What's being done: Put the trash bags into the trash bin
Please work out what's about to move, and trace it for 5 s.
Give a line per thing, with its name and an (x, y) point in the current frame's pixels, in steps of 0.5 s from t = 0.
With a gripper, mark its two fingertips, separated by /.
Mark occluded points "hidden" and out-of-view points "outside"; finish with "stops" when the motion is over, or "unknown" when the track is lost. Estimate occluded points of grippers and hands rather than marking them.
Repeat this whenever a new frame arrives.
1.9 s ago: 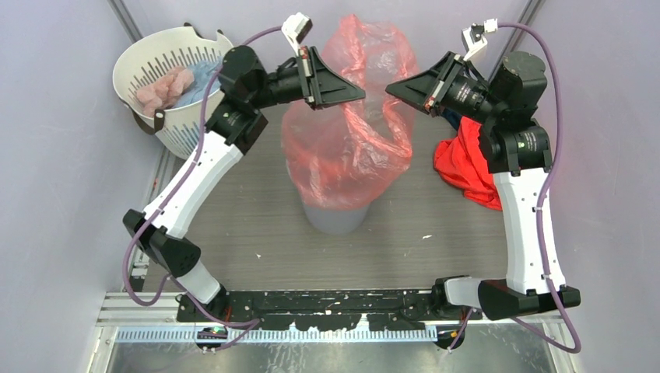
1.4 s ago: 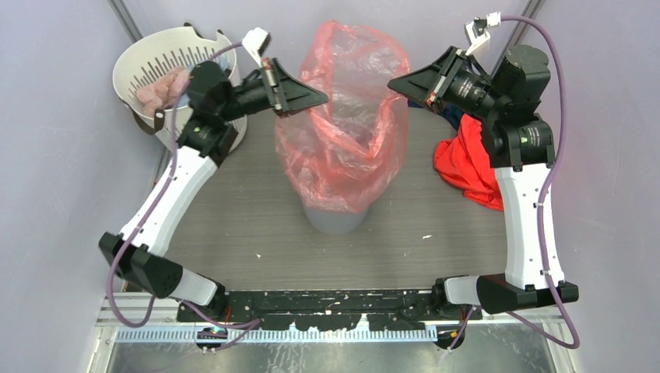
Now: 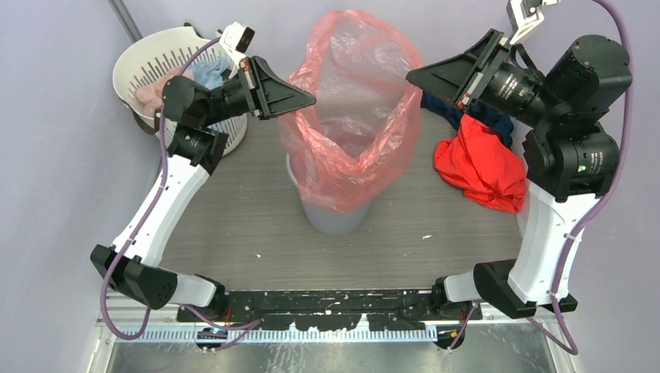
translucent red trash bag: (352, 111) (352, 119) (352, 115) (349, 114) (347, 114) (347, 114) (347, 116) (347, 117) (347, 117) (348, 120) (347, 124)
robot's left gripper: (315, 97)/(315, 97) (314, 99)/(314, 99) (305, 92)/(305, 92) (295, 90)/(295, 89) (294, 96)/(294, 96) (292, 103)/(292, 103) (292, 109)/(292, 109) (293, 113)/(293, 113) (292, 115)/(292, 115) (291, 128)/(291, 128) (291, 132)/(291, 132)
robot's right gripper: (408, 73)/(410, 75) (398, 76)/(400, 80) (395, 87)/(409, 98) (416, 89)/(418, 91) (405, 24)/(405, 24) (359, 61)/(359, 61) (356, 91)/(356, 91) (326, 76)/(326, 76) (312, 119)/(312, 119) (326, 150)/(326, 150) (320, 161)/(320, 161)

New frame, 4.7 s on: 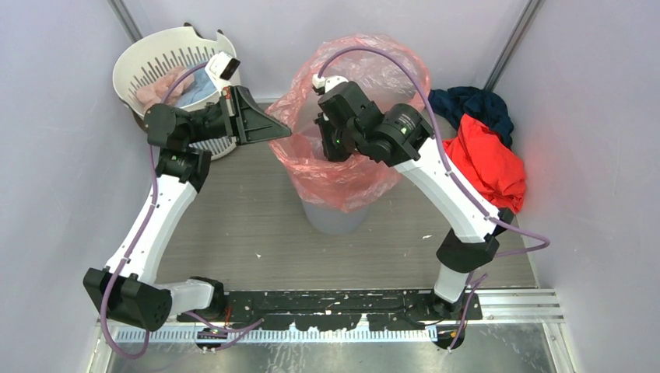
translucent red trash bag: (349, 122) (345, 126) (351, 123) (348, 119) (345, 118) (342, 121) (342, 124) (343, 127) (343, 130) (343, 135) (341, 139)
robot's left gripper: (291, 129)/(291, 129) (292, 134)/(292, 134) (297, 125)/(297, 125) (297, 125)/(297, 124) (297, 125)/(297, 125) (298, 128)/(298, 128) (301, 144)/(301, 144) (301, 146)/(301, 146) (302, 156)/(302, 155) (303, 160)/(303, 160) (304, 166)/(304, 166)
robot's right gripper: (326, 152)/(326, 152) (319, 171)/(319, 171) (330, 169)/(331, 169) (321, 168)/(321, 168) (308, 166)/(308, 166) (306, 176)/(306, 176) (307, 176)/(307, 176) (320, 188)/(320, 188) (323, 195)/(323, 195) (325, 201)/(325, 201) (328, 210)/(328, 210)

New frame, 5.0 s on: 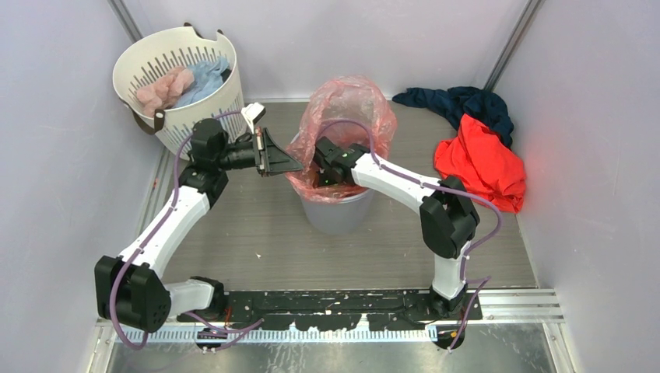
robot's left gripper: (304, 166)/(304, 166) (301, 165)/(301, 165) (301, 166)/(301, 166) (298, 168)/(298, 168) (296, 171)/(296, 171) (294, 174)/(295, 174) (295, 176)/(295, 176) (293, 181)/(293, 181) stops
robot's right gripper: (328, 209)/(328, 209) (320, 185)/(337, 181) (322, 163)/(340, 161) (341, 169)/(355, 167) (362, 164)/(381, 164) (364, 147)/(388, 149) (383, 156)/(383, 156) (398, 173)/(399, 173) (382, 158)/(404, 161) (374, 147)/(389, 150) (388, 158)/(389, 158)

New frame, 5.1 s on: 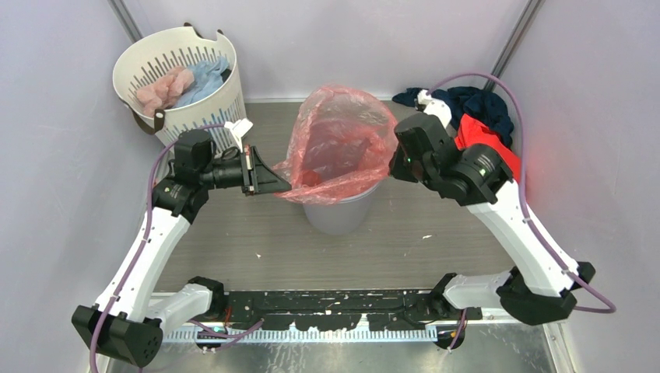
translucent red trash bag: (339, 146) (339, 153) (338, 159) (331, 160) (330, 168) (335, 171) (333, 166) (331, 167) (330, 165) (329, 161) (331, 160)
robot's left gripper: (291, 186)/(291, 186) (287, 189)/(287, 189) (281, 188)/(282, 188) (279, 172)/(280, 172) (276, 186)/(276, 186) (284, 186)/(284, 186) (281, 175)/(281, 175) (278, 180)/(279, 180) (275, 181)/(276, 181) (275, 170)/(275, 170) (279, 161)/(280, 160)
robot's right gripper: (392, 163)/(392, 163) (395, 189)/(395, 189) (395, 201)/(395, 201) (393, 208)/(393, 208) (392, 213)/(392, 213) (391, 215)/(391, 215) (386, 202)/(386, 202) (387, 202)/(387, 202) (384, 201)/(385, 201) (384, 199)/(385, 199) (385, 194)/(388, 195)

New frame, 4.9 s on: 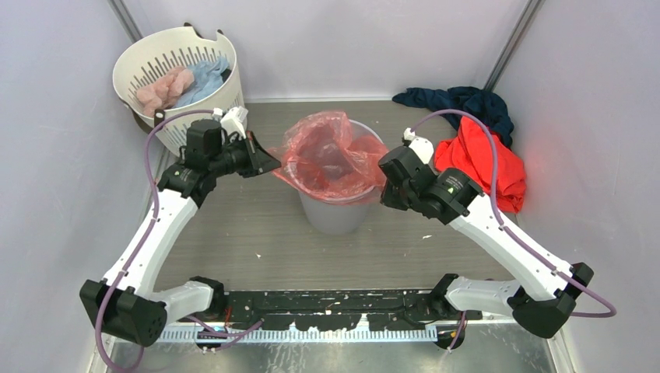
robot's left gripper: (279, 163)/(279, 162) (282, 149)/(282, 149) (288, 129)/(288, 129) (289, 120)/(289, 120) (286, 114)/(286, 114) (288, 117)/(288, 117) (288, 121)/(288, 121) (289, 125)/(289, 125) (290, 132)/(291, 132) stops
robot's right gripper: (384, 195)/(388, 196) (387, 193)/(391, 194) (404, 189)/(408, 190) (367, 149)/(374, 148) (343, 136)/(364, 134) (335, 140)/(357, 137) (347, 141)/(351, 141) (372, 125)/(375, 125) (381, 121)/(384, 121) (382, 118)/(384, 119) (379, 127)/(381, 127)

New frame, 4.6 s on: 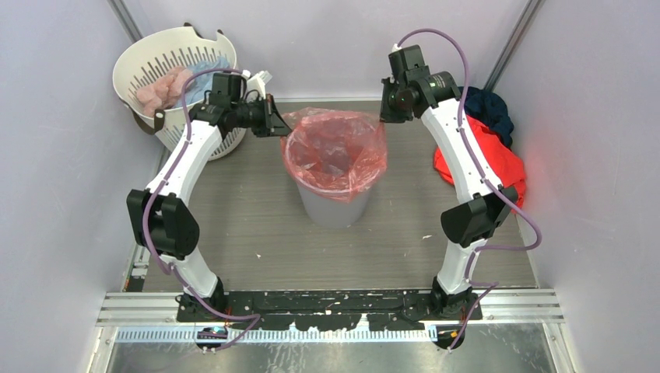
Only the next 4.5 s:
robot's left gripper: (292, 133)/(292, 132) (293, 136)/(294, 136) (296, 143)/(296, 142) (295, 157)/(296, 157) (295, 157)/(296, 157) (296, 154)/(297, 154) stops
robot's right gripper: (382, 120)/(384, 120) (378, 128)/(380, 128) (380, 141)/(382, 141) (385, 149)/(387, 149) (397, 144)/(410, 146) (376, 137)/(395, 137) (355, 151)/(380, 146) (350, 153)/(373, 148) (350, 154)/(374, 148) (360, 159)/(378, 155)

